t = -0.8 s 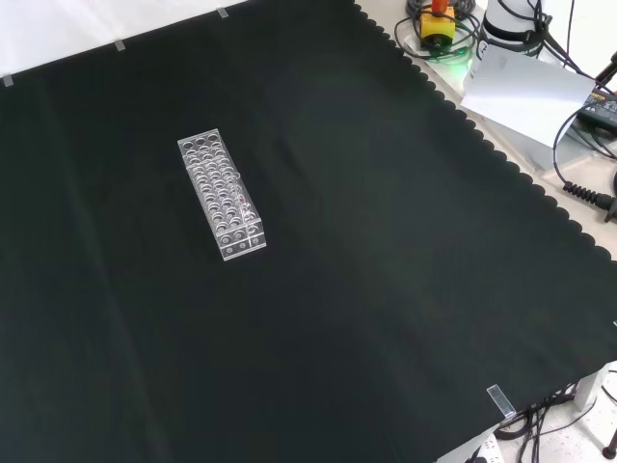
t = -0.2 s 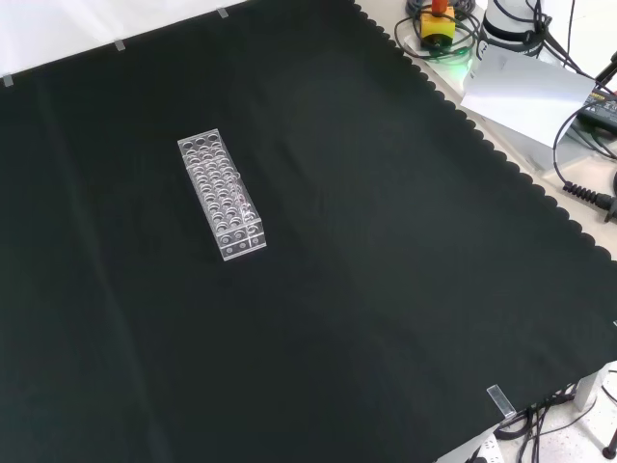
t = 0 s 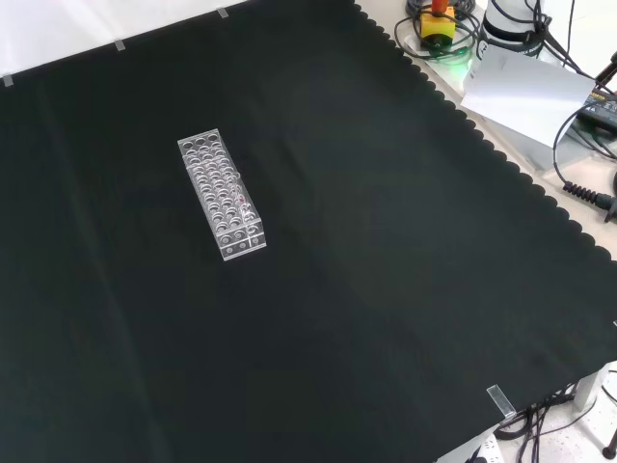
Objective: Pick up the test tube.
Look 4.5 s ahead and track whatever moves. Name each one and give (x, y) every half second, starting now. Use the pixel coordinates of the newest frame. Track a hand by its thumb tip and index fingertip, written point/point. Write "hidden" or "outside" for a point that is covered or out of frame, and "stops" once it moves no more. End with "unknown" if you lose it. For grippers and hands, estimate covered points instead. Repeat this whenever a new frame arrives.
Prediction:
white and black robot hand: outside outside (285, 41)/(207, 24) (273, 85)/(197, 76) (266, 125)/(199, 124) (262, 161)/(204, 165) (265, 178)/(215, 183) (263, 186)/(223, 190) (258, 190)/(226, 193) (253, 195)/(229, 196)

